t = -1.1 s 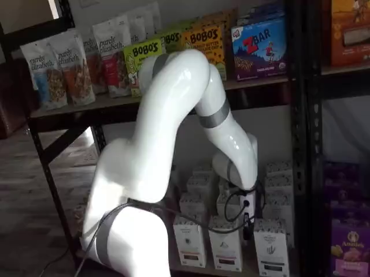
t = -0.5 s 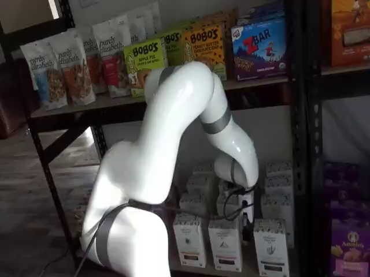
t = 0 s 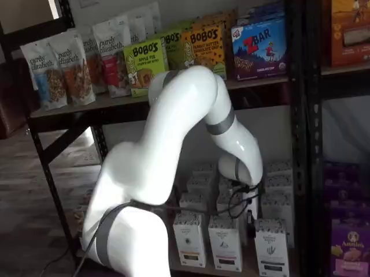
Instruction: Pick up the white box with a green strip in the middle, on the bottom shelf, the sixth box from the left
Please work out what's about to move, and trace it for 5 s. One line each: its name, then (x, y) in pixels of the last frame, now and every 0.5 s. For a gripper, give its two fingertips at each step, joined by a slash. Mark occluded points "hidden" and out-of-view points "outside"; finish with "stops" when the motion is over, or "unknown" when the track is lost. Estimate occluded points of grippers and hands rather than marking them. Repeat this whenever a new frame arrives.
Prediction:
white box with green strip: (272, 249) (272, 249) (272, 249) (272, 249) (272, 249) (272, 249) (268, 250) (262, 251) (255, 251) (242, 247) (236, 240)
gripper: (252, 234)/(253, 215) (256, 235)/(256, 215) (260, 238)/(260, 219) (261, 242)/(261, 223) (263, 241)/(263, 224) (263, 238)/(263, 225) (262, 239)/(263, 228) (256, 242)/(256, 230) (245, 240)/(246, 228) (233, 236)/(234, 224) (226, 229)/(227, 216)

